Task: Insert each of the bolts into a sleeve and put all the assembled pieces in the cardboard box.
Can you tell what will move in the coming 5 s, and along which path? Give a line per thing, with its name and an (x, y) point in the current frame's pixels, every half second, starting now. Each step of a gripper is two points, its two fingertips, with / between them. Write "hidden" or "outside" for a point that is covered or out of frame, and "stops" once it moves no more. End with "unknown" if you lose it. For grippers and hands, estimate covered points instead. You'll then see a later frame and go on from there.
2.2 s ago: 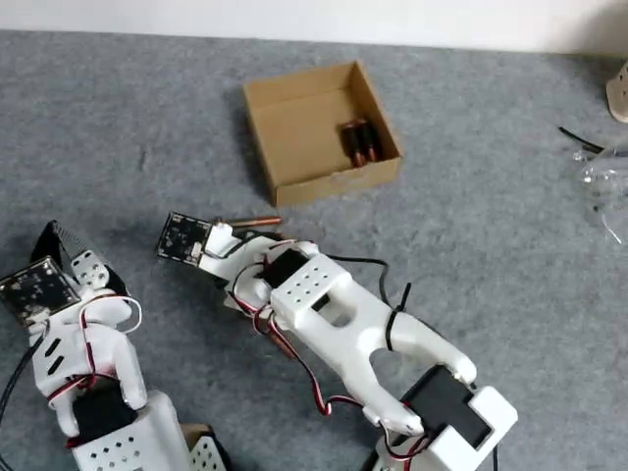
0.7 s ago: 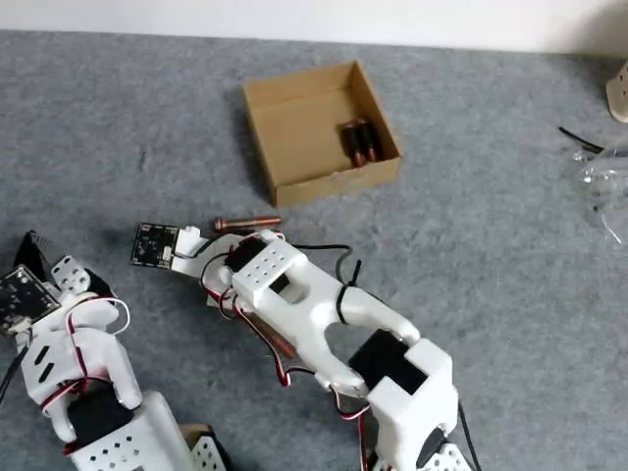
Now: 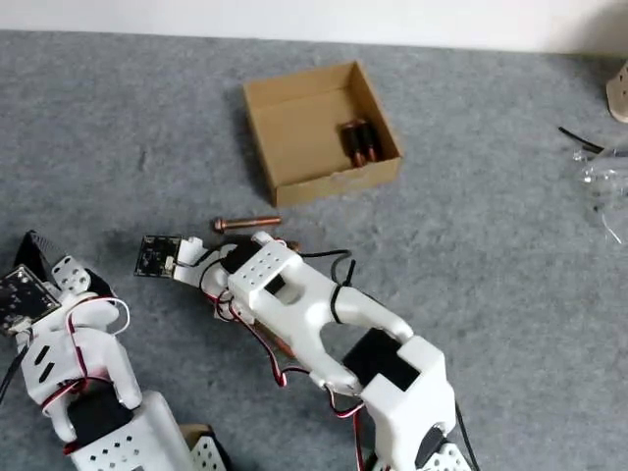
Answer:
black sleeve: hidden hidden hidden hidden hidden hidden hidden hidden (311, 244) (328, 259) (338, 268)
left gripper: (28, 233)/(34, 232) (28, 233)/(34, 232) (28, 233)/(34, 232) (28, 233)/(34, 232) (28, 233)/(34, 232) (28, 233)/(34, 232) (34, 231)/(40, 230) (60, 224)/(68, 223) (133, 219)/(140, 218) (164, 225)/(177, 224) (179, 230)/(196, 229)
right gripper: (238, 286)/(243, 261) (238, 282)/(244, 258) (240, 280)/(248, 257) (240, 276)/(255, 256) (240, 274)/(257, 257) (242, 273)/(258, 259) (247, 265)/(262, 254) (260, 246)/(276, 236) (290, 243)/(307, 235) (319, 262)/(336, 254) (329, 271)/(347, 263)

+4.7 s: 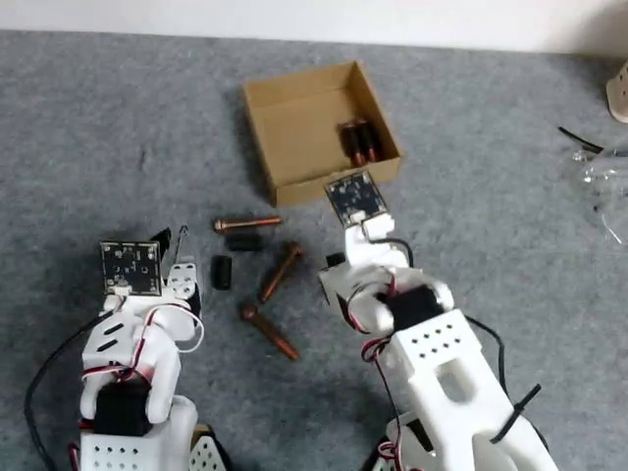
left gripper: (168, 229)/(185, 227) (186, 231)/(204, 231) (214, 260)/(235, 261) (234, 292)/(257, 293) (241, 304)/(267, 305) (233, 306)/(258, 306) (233, 312)/(260, 311) (234, 314)/(262, 312) (235, 317)/(263, 310) (239, 321)/(261, 314) (242, 325)/(258, 318)

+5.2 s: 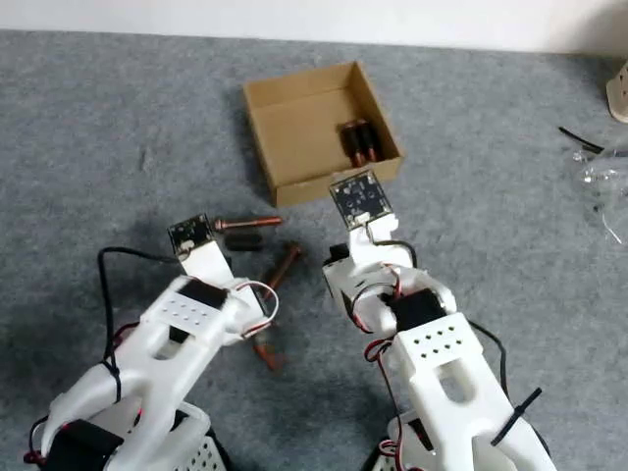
copper bolt: (258, 339) (231, 299) (204, 258) (170, 221) (104, 210) (59, 252) (109, 312) (165, 280) (221, 248) (254, 237) (271, 241)
black sleeve: (342, 260) (342, 260) (342, 260) (342, 260) (344, 259) (352, 256) (353, 260) (338, 267) (323, 275) (312, 284) (304, 295)
left gripper: (243, 327)/(257, 320) (217, 284)/(231, 278) (191, 241)/(205, 236) (157, 202)/(171, 197) (87, 192)/(104, 185) (43, 240)/(67, 232) (93, 299)/(115, 290) (144, 265)/(166, 256) (195, 231)/(217, 222) (227, 218)/(249, 210) (246, 220)/(268, 212)
right gripper: (333, 263)/(351, 255) (333, 263)/(351, 255) (333, 263)/(351, 255) (333, 263)/(351, 255) (334, 262)/(353, 254) (341, 258)/(361, 251) (340, 261)/(361, 252) (325, 269)/(345, 257) (310, 276)/(329, 262) (299, 285)/(318, 270) (291, 296)/(309, 281)

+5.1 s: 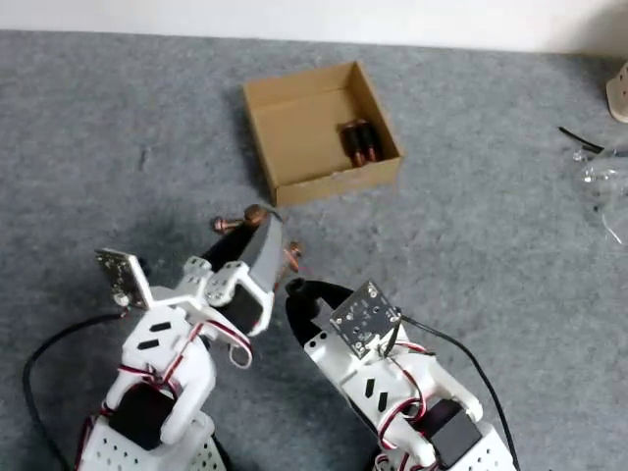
copper bolt: (275, 241) (273, 241) (275, 244) (289, 256) (299, 270) (308, 284) (316, 295) (317, 293) (321, 288) (329, 279) (325, 276)
black sleeve: (302, 297) (302, 297) (304, 296) (311, 289) (312, 291) (313, 292) (314, 292) (315, 291) (319, 286) (327, 276) (324, 274)
left gripper: (250, 221)/(272, 213) (247, 222)/(269, 214) (249, 225)/(270, 217) (267, 238)/(287, 230) (276, 245)/(304, 242) (284, 252)/(320, 253) (283, 254)/(329, 258) (242, 236)/(304, 234) (215, 228)/(267, 223) (207, 235)/(221, 232) (202, 235)/(213, 232)
right gripper: (289, 298)/(307, 284) (289, 298)/(307, 284) (291, 297)/(308, 282) (296, 288)/(315, 274) (297, 289)/(316, 274) (298, 290)/(318, 275) (300, 290)/(319, 275) (301, 288)/(320, 274) (306, 283)/(325, 269) (313, 273)/(334, 259) (310, 270)/(330, 257)

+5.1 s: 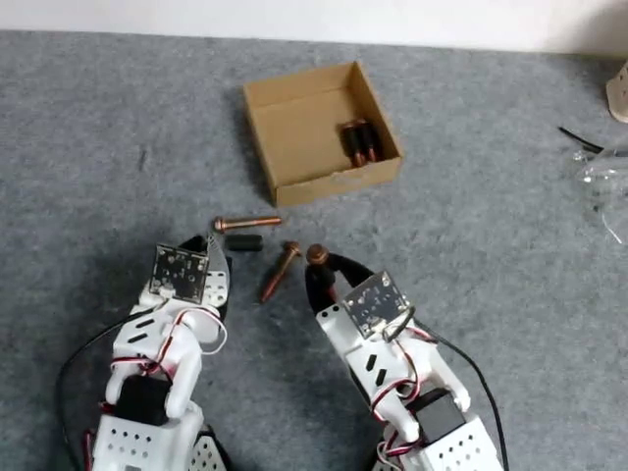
copper bolt: (325, 276) (324, 272) (362, 252) hidden (353, 145) (344, 144) (340, 145) (336, 155) (327, 161) (324, 162) hidden
black sleeve: (323, 274) (322, 270) (361, 251) (346, 178) hidden hidden hidden (334, 157) (326, 160) (323, 161) hidden
bolt with black sleeve: (352, 144) (352, 144) (352, 144) hidden (352, 144) hidden hidden hidden (339, 151) (339, 151) hidden
left gripper: (201, 235)/(211, 233) (199, 226)/(207, 223) stops
right gripper: (309, 269)/(330, 256) (308, 265)/(329, 252) (347, 246)/(369, 235) (336, 178)/(356, 169) (339, 144)/(358, 137) (333, 143)/(351, 136) (330, 145)/(348, 138) (327, 147)/(353, 136) (340, 134)/(368, 125) (348, 119)/(375, 112) (324, 137)/(352, 126)

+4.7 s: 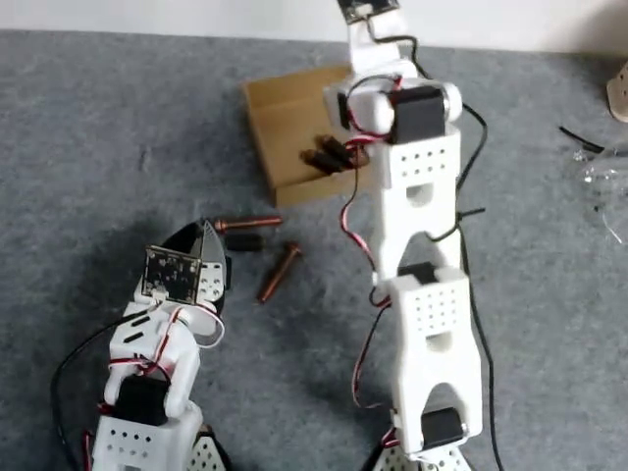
left gripper: (198, 222)/(206, 220) (198, 222)/(206, 220) (198, 222)/(206, 220) (186, 223)/(197, 221) (149, 213)/(156, 210) (143, 214)/(152, 210) (138, 215)/(147, 211) stops
right gripper: (348, 114)/(376, 107) (308, 152)/(337, 138) (303, 214)/(328, 199) (279, 256)/(298, 238) (256, 246)/(275, 228) (246, 249)/(264, 229) (236, 251)/(253, 231) (235, 252)/(250, 233) (242, 250)/(254, 233) (249, 246)/(261, 229) (255, 241)/(268, 226)

